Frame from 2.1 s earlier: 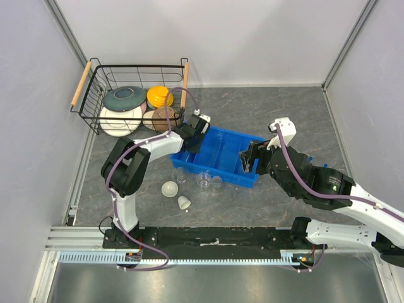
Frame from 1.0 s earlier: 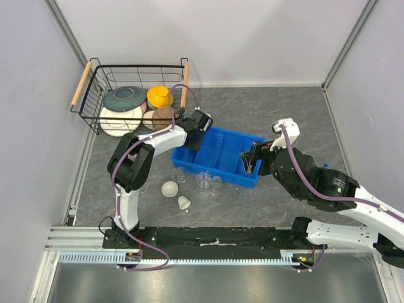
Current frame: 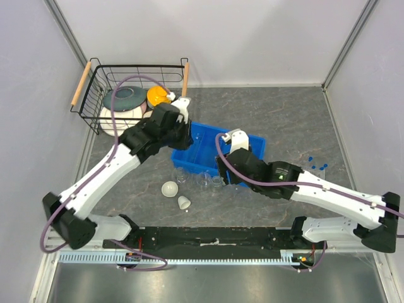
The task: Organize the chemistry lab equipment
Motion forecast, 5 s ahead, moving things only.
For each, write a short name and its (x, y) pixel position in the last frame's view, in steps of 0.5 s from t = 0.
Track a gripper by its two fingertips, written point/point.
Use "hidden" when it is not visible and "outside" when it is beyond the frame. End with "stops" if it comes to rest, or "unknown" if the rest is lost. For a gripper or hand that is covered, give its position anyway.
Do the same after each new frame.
small glass bottle: (217, 182) (217, 182) (217, 182) (217, 182) (217, 182) (217, 181) (213, 157) (217, 143) (214, 143) (213, 137) (210, 140)
robot's left gripper: (188, 141)/(192, 142) (175, 160)/(188, 168) (172, 168)/(185, 178) (169, 170)/(183, 181) (168, 172)/(182, 183) (154, 169)/(171, 179) (137, 166)/(159, 171) stops
robot's right gripper: (219, 172)/(237, 165) (217, 174)/(231, 170) (214, 177)/(224, 175) (216, 178)/(225, 176) (219, 179)/(222, 179) (222, 179)/(222, 179) (217, 151)/(217, 151) (221, 138)/(221, 138) (217, 137)/(217, 137) (216, 131)/(216, 131) (212, 128)/(217, 128)

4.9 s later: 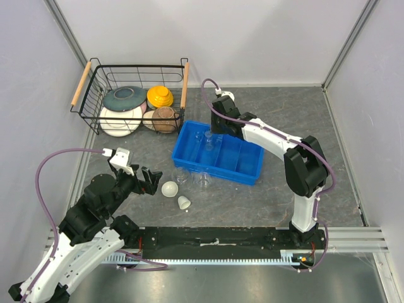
clear glass beaker: (203, 180) (203, 180) (203, 180) (203, 180) (202, 179) (198, 161) (209, 147) (208, 151) (209, 152) (209, 152) (206, 155)
robot's right gripper: (212, 128)/(217, 129) (204, 135)/(210, 134) (207, 167)/(213, 165) (208, 176)/(213, 174) (208, 178)/(208, 178) (206, 158)/(206, 158) (217, 146)/(217, 146) (215, 152)/(215, 152) (218, 150)/(218, 150) (217, 150)/(217, 150) (213, 155)/(214, 155)

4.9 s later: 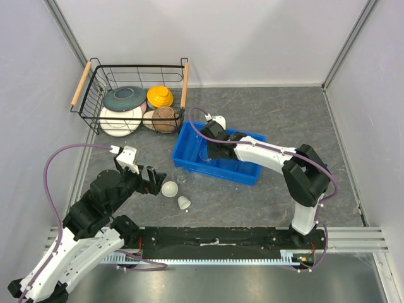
robot's right gripper: (213, 154)/(213, 154) (211, 153)/(218, 152) (189, 154)/(198, 151) (181, 167)/(190, 164) (176, 171)/(186, 167) (176, 171)/(183, 168) (176, 171)/(184, 168) (179, 171)/(182, 169) (181, 174)/(184, 173) (192, 169)/(196, 167) (229, 149)/(234, 148)

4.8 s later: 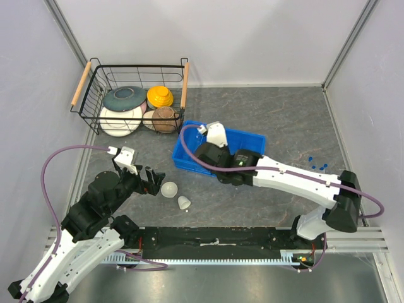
round glass flask: hidden (238, 145) (232, 138) (232, 142) (231, 143) (231, 145) stops
robot's right gripper: (215, 160)/(219, 159) (240, 140)/(244, 140) (233, 133)/(237, 133) (233, 136)/(237, 136) (232, 137)/(236, 137) (231, 135)/(238, 136) (221, 137)/(230, 136) (199, 186)/(207, 181) (198, 209)/(206, 200) (193, 204)/(202, 196) (191, 208)/(200, 199)

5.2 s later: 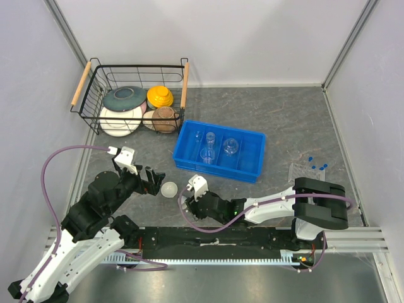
small white crucible: (184, 203) (183, 203) (180, 203) (180, 201) (179, 200) (185, 190) (223, 152) (244, 145) (248, 147) stops
robot's right gripper: (188, 207)/(196, 199) (185, 207)/(193, 199) (182, 203)/(187, 198) (184, 199)/(186, 198) (185, 196)/(185, 196) (190, 189)/(190, 189) (227, 156)/(227, 156) (251, 144)/(251, 144) (255, 150)/(255, 150) (253, 151)/(253, 151) (253, 147)/(254, 147)

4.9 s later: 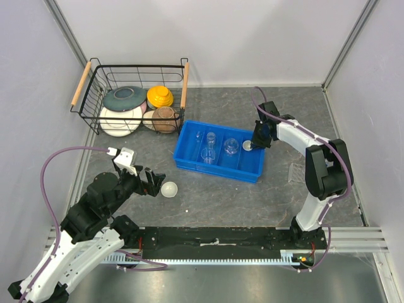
white evaporating dish: (169, 189) (169, 189) (169, 189) (169, 189) (169, 189) (169, 189) (171, 189) (175, 186) (219, 162) (250, 154) (251, 160)
robot's right gripper: (253, 147)/(254, 148) (254, 144)/(257, 145) (222, 145)/(229, 145) (191, 185)/(197, 184) (181, 189)/(186, 188) (173, 191)/(178, 190) (176, 191)/(176, 191) (182, 183)/(182, 183) (234, 155)/(234, 155) (259, 154)/(259, 154) (260, 159)/(260, 159)

